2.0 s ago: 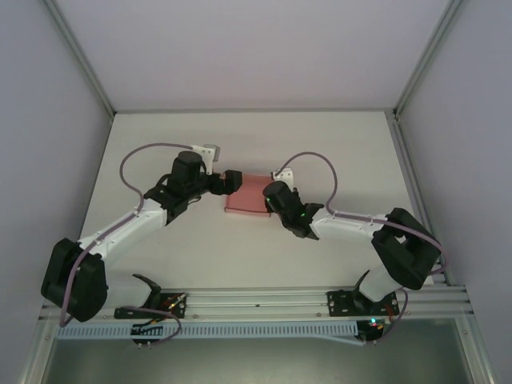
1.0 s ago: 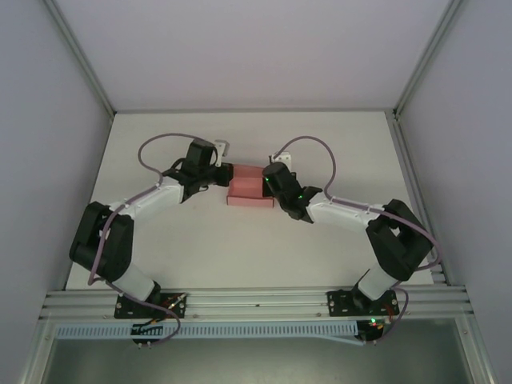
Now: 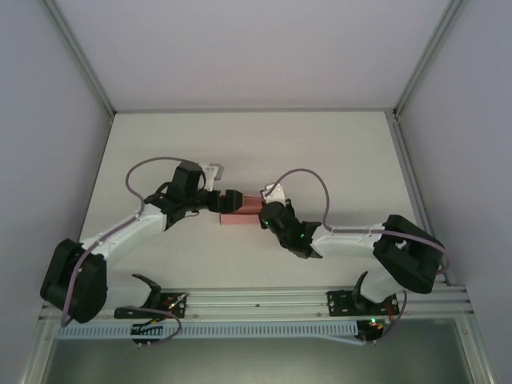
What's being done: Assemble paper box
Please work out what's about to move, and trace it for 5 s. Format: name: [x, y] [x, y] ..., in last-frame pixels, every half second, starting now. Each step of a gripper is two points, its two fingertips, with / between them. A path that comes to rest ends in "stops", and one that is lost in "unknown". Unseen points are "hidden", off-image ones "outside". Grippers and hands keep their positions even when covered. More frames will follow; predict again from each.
pink paper box: [242, 210] [237, 217] [233, 223] [237, 221] [242, 216] [248, 211] [251, 207] [250, 205] [251, 204] [254, 198] [269, 182]
robot's left gripper: [220, 194]/[242, 197] [201, 198]/[225, 191] [207, 221]/[221, 213] [212, 224]/[221, 219] [220, 214]/[227, 211] [229, 206]/[236, 204] [231, 202]/[235, 200] [228, 200]/[230, 199] [229, 198]/[229, 198] [222, 183]/[236, 177] [259, 151]/[275, 178]
robot's right gripper: [266, 199]/[266, 199] [260, 208]/[261, 208] [255, 219]/[257, 218] [257, 232]/[268, 225] [265, 218]/[285, 211] [263, 203]/[274, 202] [265, 197]/[279, 198] [266, 191]/[282, 199] [256, 191]/[265, 197] [259, 189]/[265, 194] [279, 167]/[283, 178]

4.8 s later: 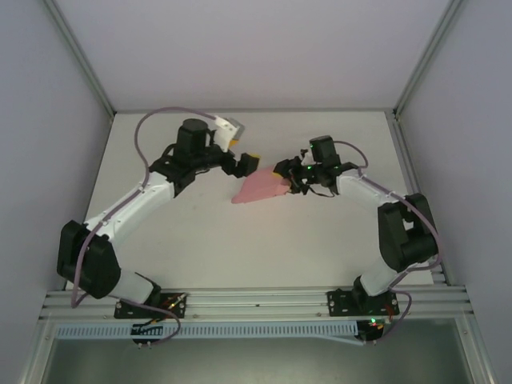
pink paper box: [263, 185] [278, 178] [277, 176] [269, 188] [262, 199] [258, 202] [258, 201] [258, 198] [256, 197] stops
robot's left gripper: [239, 140]/[259, 156] [259, 161]/[268, 192] [255, 165]/[259, 184] [255, 171]/[257, 183] [240, 200]/[241, 209] [242, 200]/[243, 209] [242, 198]/[244, 208] [242, 194]/[245, 204] [245, 188]/[249, 202] [239, 176]/[247, 195] [218, 176]/[229, 188]
robot's right gripper: [271, 173]/[277, 181] [283, 166]/[286, 178] [284, 162]/[286, 175] [305, 151]/[311, 171] [298, 169]/[314, 169] [280, 186]/[292, 180] [280, 187]/[282, 185] stops

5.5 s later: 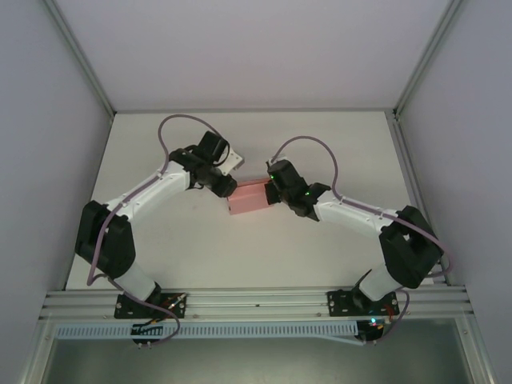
pink paper box: [250, 196] [248, 198] [248, 198] [249, 198] [251, 197] [254, 197] [256, 197] stops
robot's left gripper: [223, 181]/[231, 187] [220, 190]/[223, 191] [223, 189]/[223, 189] [227, 184]/[227, 184] [227, 187]/[227, 187] [229, 196]/[229, 196] [233, 194]/[233, 194] [234, 193]/[235, 193] [220, 189]/[236, 190] [224, 193]/[238, 192] [237, 198]/[239, 197]
robot's right gripper: [271, 183]/[271, 183] [270, 186]/[270, 186] [270, 187]/[270, 187] [271, 191]/[271, 191] [271, 191]/[271, 191] [269, 194]/[274, 193] [266, 186]/[284, 184] [280, 187]/[288, 188] [280, 185]/[286, 186] stops

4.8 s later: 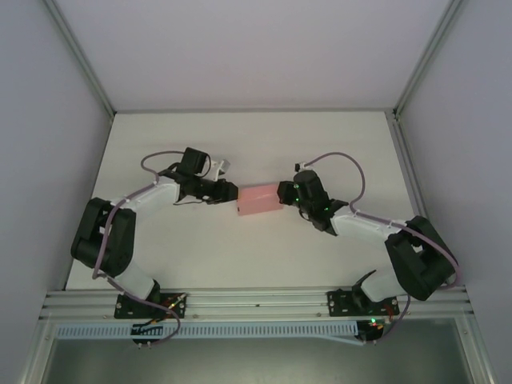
pink paper box: [260, 198] [260, 198] [256, 198] [256, 198] [257, 198] [259, 194] [261, 190] [262, 187] [261, 190] stops
robot's left gripper: [235, 198]/[240, 197] [238, 196]/[240, 196] [229, 173]/[250, 174] [174, 152]/[203, 151] [158, 167]/[188, 165] [158, 167]/[188, 164] [154, 167]/[184, 163] [154, 167]/[184, 163] [153, 165]/[184, 162] [143, 157]/[175, 151] [130, 179]/[160, 173]
robot's right gripper: [279, 186]/[282, 187] [282, 186]/[283, 186] [269, 186]/[285, 186] [247, 189]/[264, 166] [251, 211]/[254, 187] [254, 198]/[255, 188] [260, 179]/[260, 169] [262, 190]/[262, 175] [261, 204]/[262, 182] [268, 174]/[287, 147] [341, 178]/[372, 179]

